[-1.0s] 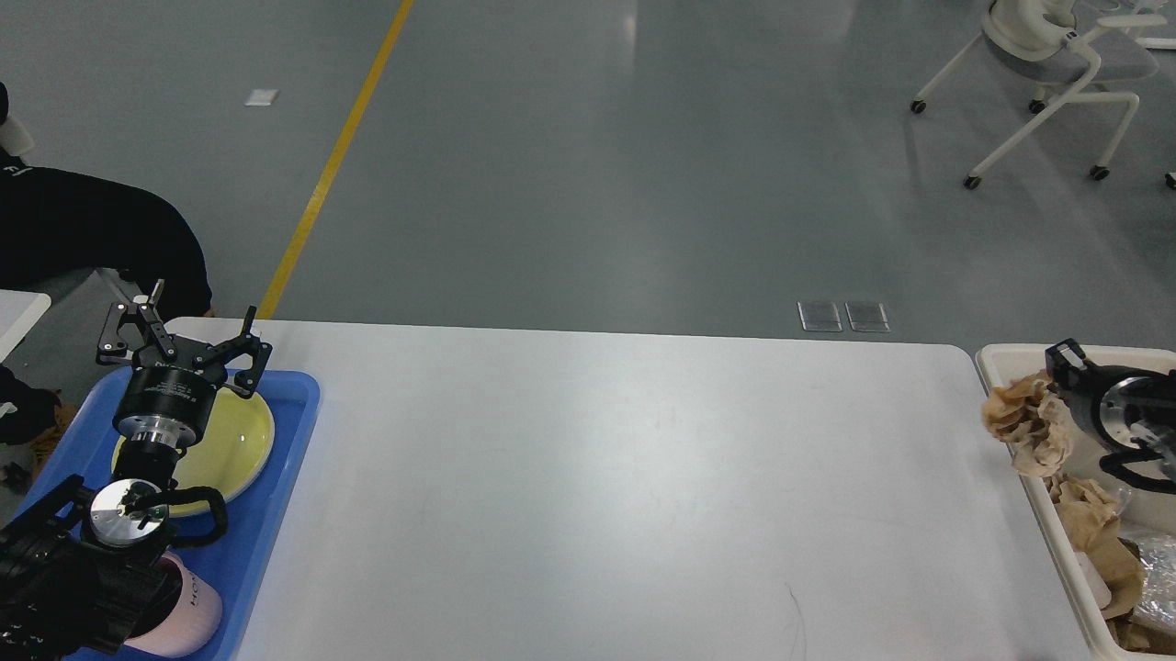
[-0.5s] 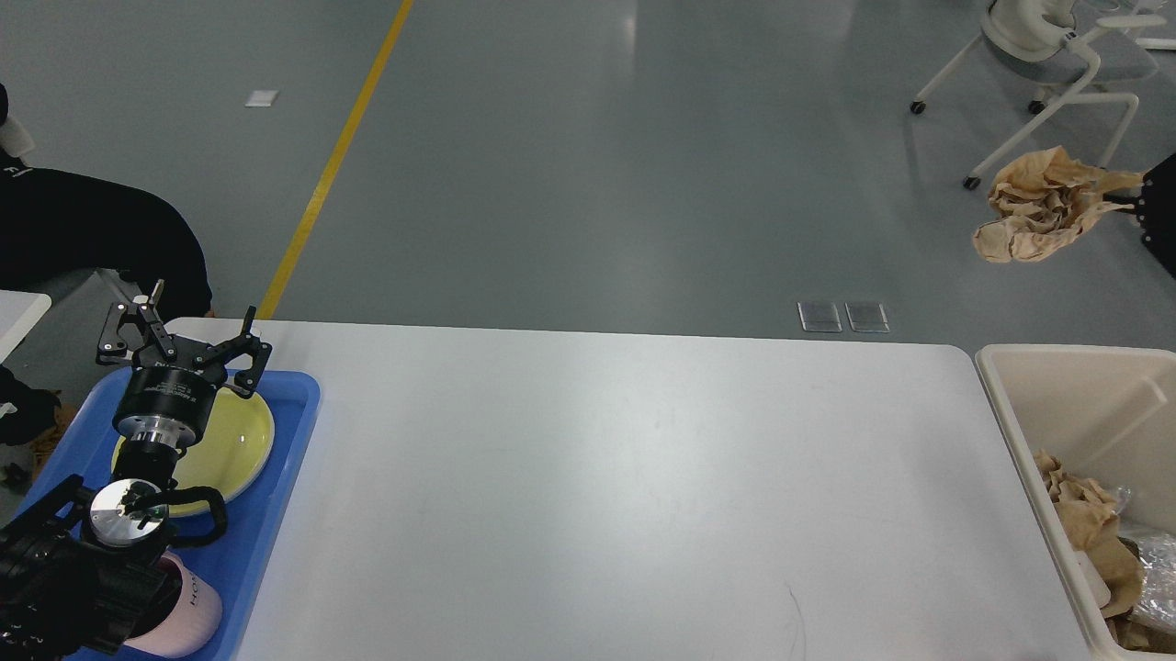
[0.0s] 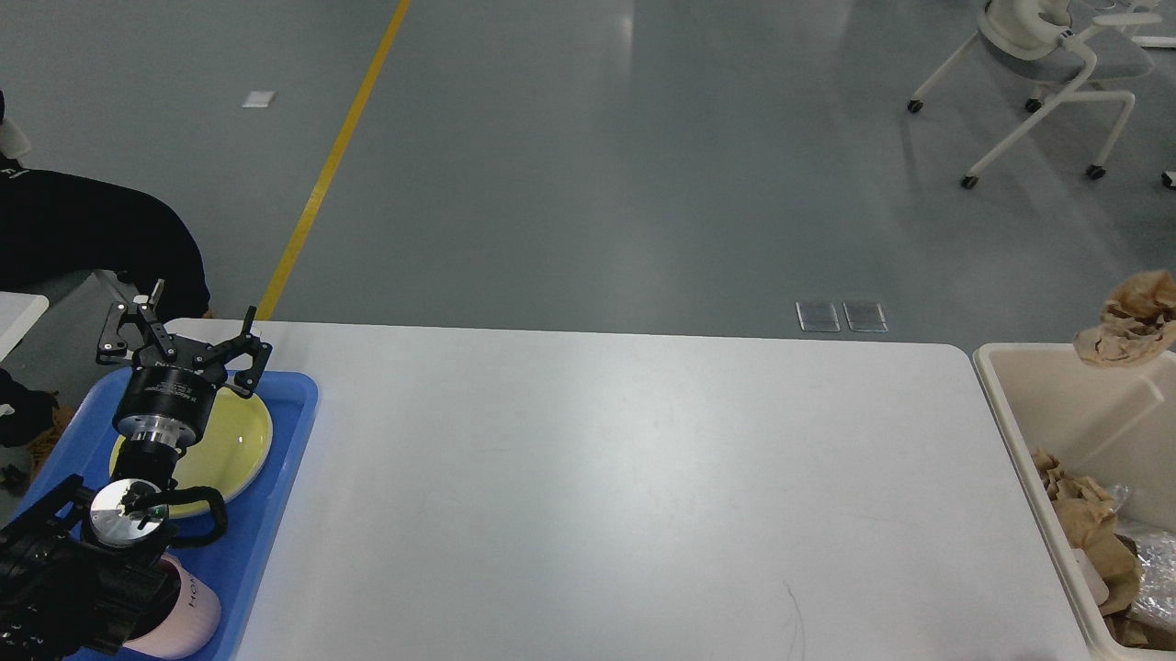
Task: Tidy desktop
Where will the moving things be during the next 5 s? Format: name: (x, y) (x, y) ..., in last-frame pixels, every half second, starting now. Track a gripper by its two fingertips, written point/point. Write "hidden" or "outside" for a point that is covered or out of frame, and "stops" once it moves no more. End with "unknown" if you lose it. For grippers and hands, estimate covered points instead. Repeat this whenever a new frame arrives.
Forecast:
crumpled brown paper: (1137, 319) (1134, 537) (1146, 616) (1148, 624) (1148, 624) (1148, 624) (1148, 624) (1148, 624) (1148, 624) hidden (1148, 624)
robot's right gripper: outside (1165, 404)/outside (1124, 357)/(1151, 429) (937, 322)/(983, 380) (759, 330)/(826, 366) (735, 287)/(819, 321) (789, 232)/(866, 278) (946, 350)/(1002, 422) (996, 511)/(1052, 593) (995, 623)/outside (977, 642)/outside

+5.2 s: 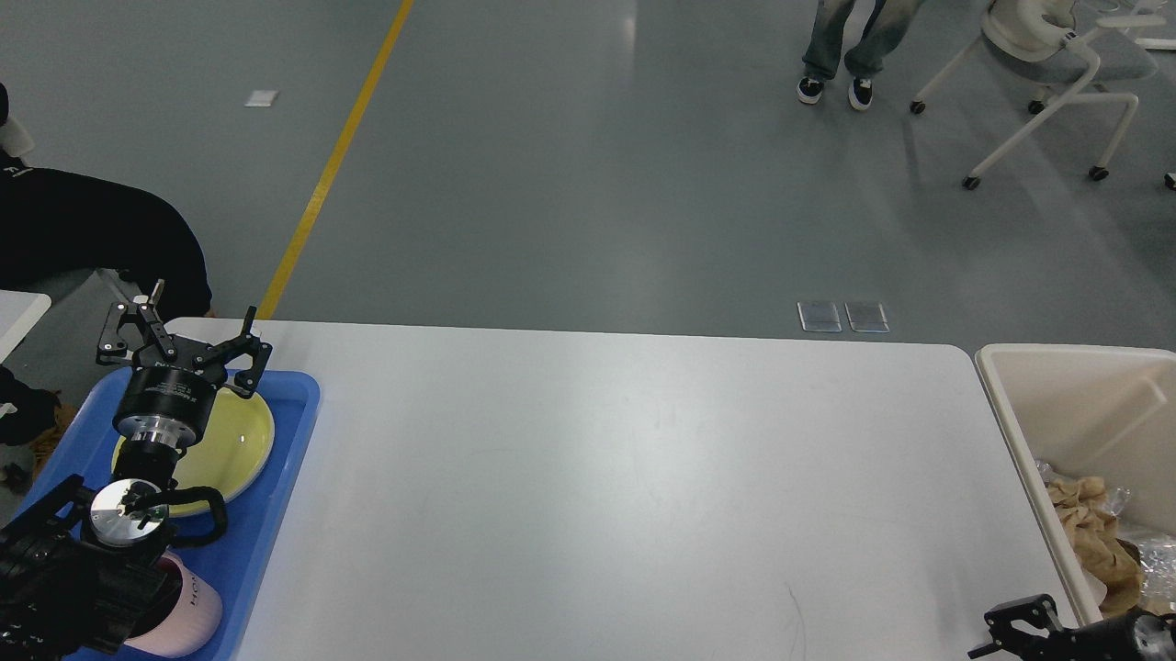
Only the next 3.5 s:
crushed red can: hidden hidden hidden (1056, 434) (1112, 267) (1158, 387) hidden hidden
robot's right gripper: (969, 657)/outside outside outside (1035, 431)/(1037, 436) (1115, 223)/(1117, 236) outside (1161, 318)/(1155, 393) (1029, 89)/(954, 154)

